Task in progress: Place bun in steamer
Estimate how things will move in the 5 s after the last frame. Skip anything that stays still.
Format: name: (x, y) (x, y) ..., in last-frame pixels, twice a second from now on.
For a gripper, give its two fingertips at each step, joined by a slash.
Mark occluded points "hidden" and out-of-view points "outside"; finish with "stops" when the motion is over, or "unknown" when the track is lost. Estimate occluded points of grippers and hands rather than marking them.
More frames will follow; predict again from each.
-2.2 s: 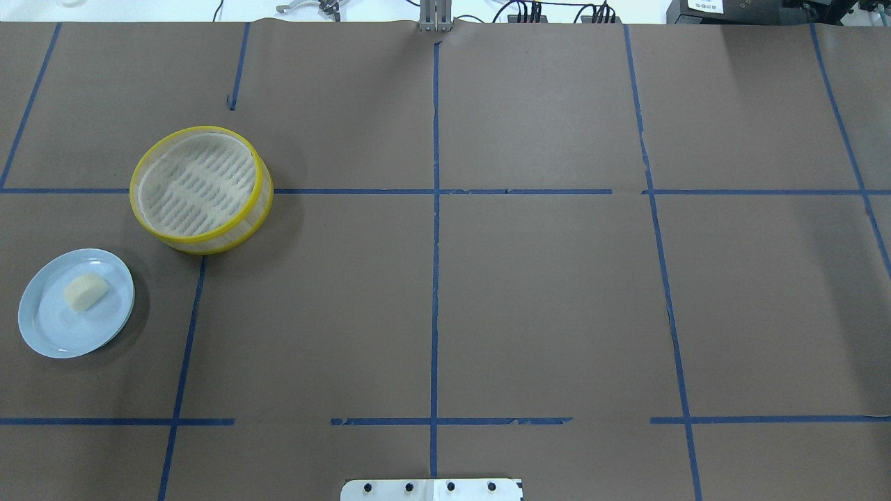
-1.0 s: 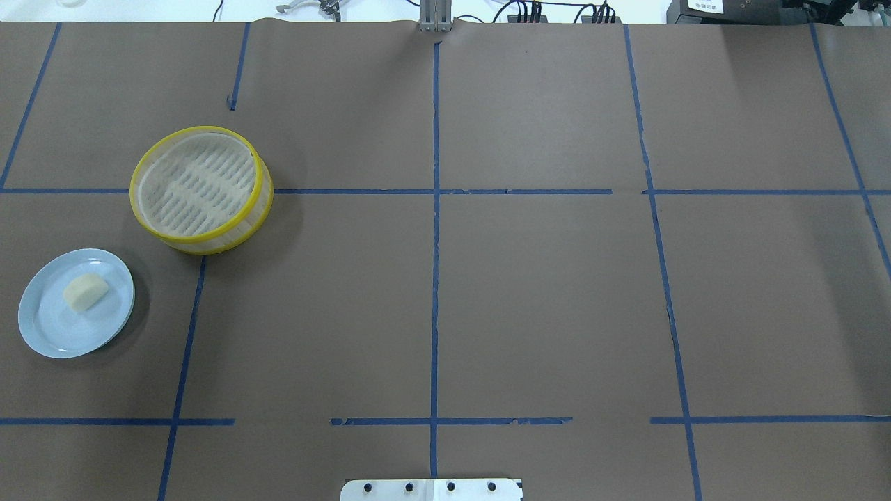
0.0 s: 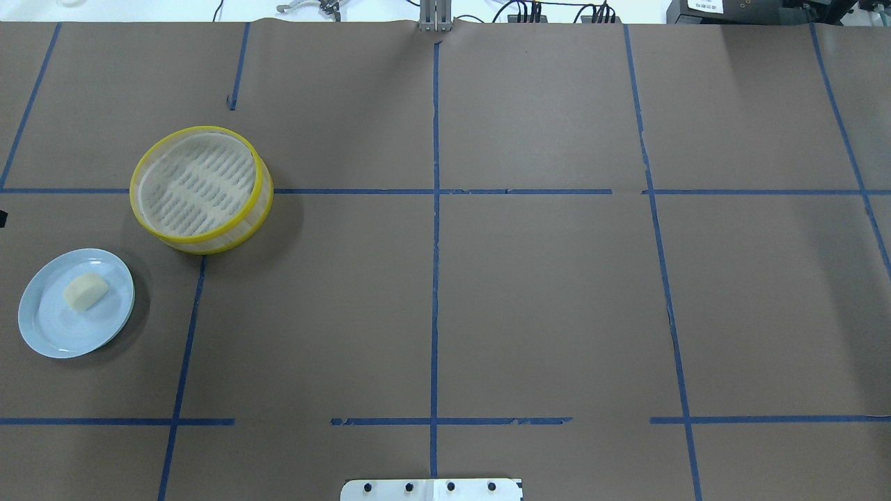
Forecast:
white bun: (86, 291) (86, 291) (86, 291) (86, 291) (86, 291) (86, 291) (88, 292) (90, 292) (85, 289) (72, 283) (35, 250)
robot's left gripper: outside/(4, 222) (26, 260)/(84, 259) (47, 275)/(100, 276) (48, 285)/(102, 287) (54, 291)/(105, 293) (59, 295)/(108, 298) (64, 296)/(107, 298) (75, 296)/(101, 298) (81, 294)/(97, 295) (65, 289)/(77, 290) (26, 258)/(37, 259)

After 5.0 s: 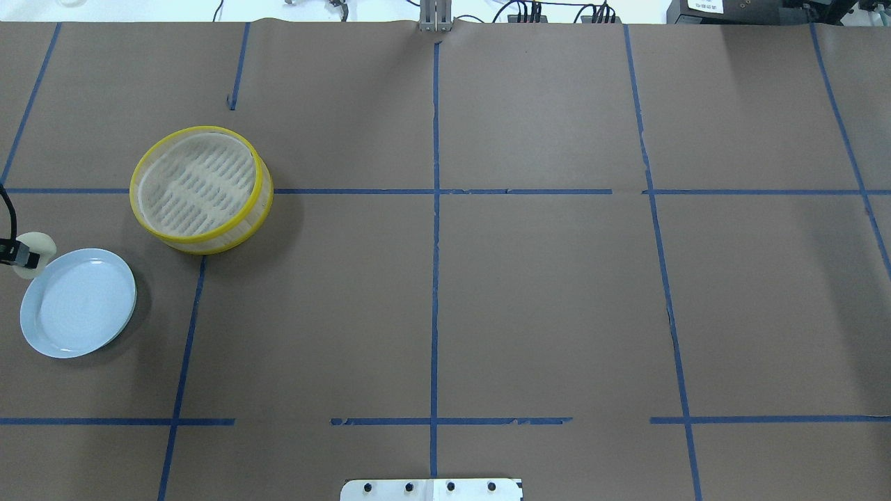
white bun: (33, 255) (60, 189) (127, 152) (172, 161) (199, 179) (207, 185) stops
robot's left gripper: (28, 260)/(39, 262) (46, 195)/(58, 196) (109, 145)/(120, 146) (180, 172)/(190, 174) (194, 183)/(206, 185) (179, 178)/(223, 185) (143, 151)/(196, 159) outside/(58, 121) outside outside outside

